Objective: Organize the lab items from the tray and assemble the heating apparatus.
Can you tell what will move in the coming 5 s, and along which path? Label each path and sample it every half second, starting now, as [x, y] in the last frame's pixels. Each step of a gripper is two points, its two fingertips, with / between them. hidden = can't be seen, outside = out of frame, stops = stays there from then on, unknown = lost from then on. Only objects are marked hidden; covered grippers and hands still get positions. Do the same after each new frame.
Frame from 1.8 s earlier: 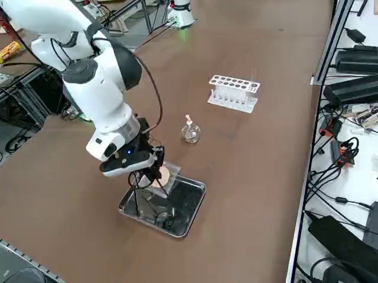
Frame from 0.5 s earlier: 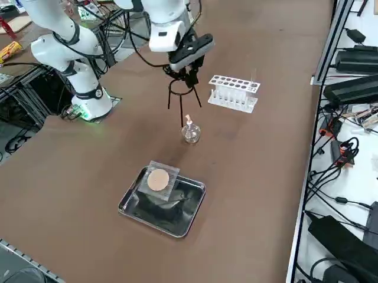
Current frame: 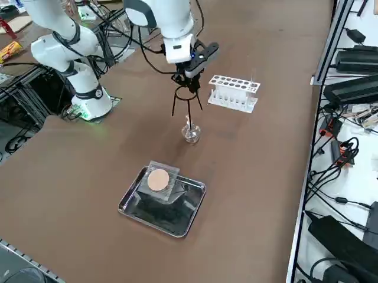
black metal tripod stand: [187, 104] [188, 113] [190, 117] [191, 121] [192, 122] stops
gripper: [194, 91]/[195, 90] [194, 100]/[195, 99] [198, 107]/[199, 106] [197, 110]/[198, 108] [194, 112]/[195, 111] [192, 115]/[195, 110] [189, 118]/[200, 102] [188, 115]/[200, 99] [170, 144]/[181, 129] [167, 167]/[177, 152] [166, 173]/[175, 160]

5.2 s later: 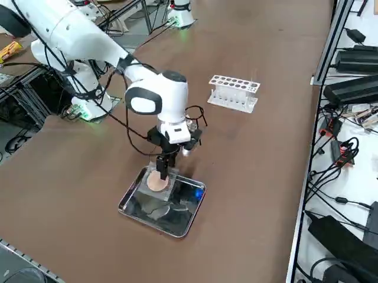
wire gauze with beige centre: [158, 180] [157, 181] [157, 182] [157, 182] [157, 182] [158, 181] [158, 181] [160, 181] [161, 180] [168, 162] [177, 137]
gripper: [164, 179]/[171, 167] [164, 175]/[171, 166] [163, 176]/[170, 167] [163, 177]/[170, 168] [164, 176]/[169, 170] [165, 175]/[168, 172] [167, 174]/[169, 172] [169, 174]/[170, 173] [169, 173]/[169, 172] [173, 158]/[174, 158] [185, 128]/[185, 128]

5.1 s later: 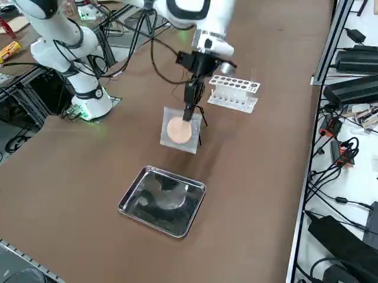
wire gauze with beige centre: [180, 130] [191, 100] [191, 94] [191, 91] [190, 97] [188, 101] [188, 104] [189, 107] [190, 109] stops
gripper: [187, 119]/[187, 119] [198, 90]/[198, 90] [198, 82]/[198, 83] [198, 82]/[198, 82] [197, 88]/[197, 88] [196, 93]/[196, 94] [195, 98]/[195, 98] [196, 98]/[196, 99] [196, 98]/[196, 101] [196, 97]/[196, 103] [197, 94]/[197, 104]

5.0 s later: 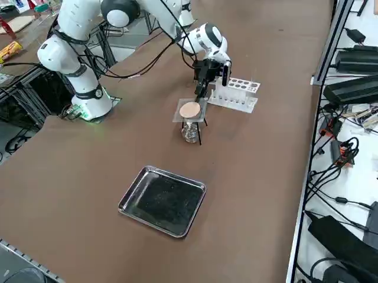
gripper: [197, 94]/[197, 104] [200, 93]/[199, 103] [200, 93]/[199, 106] [201, 92]/[200, 106] [202, 89]/[200, 101] [201, 81]/[200, 92] [199, 56]/[199, 65] [201, 33]/[201, 40] [208, 27]/[209, 29] [208, 38]/[214, 30] [201, 40]/[212, 27]

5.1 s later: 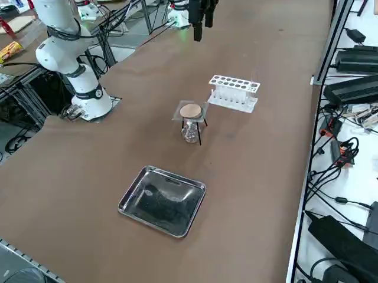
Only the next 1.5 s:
gripper: [198, 40]/[209, 27] [188, 30]/[201, 18] [172, 29]/[186, 16] [169, 29]/[183, 16]

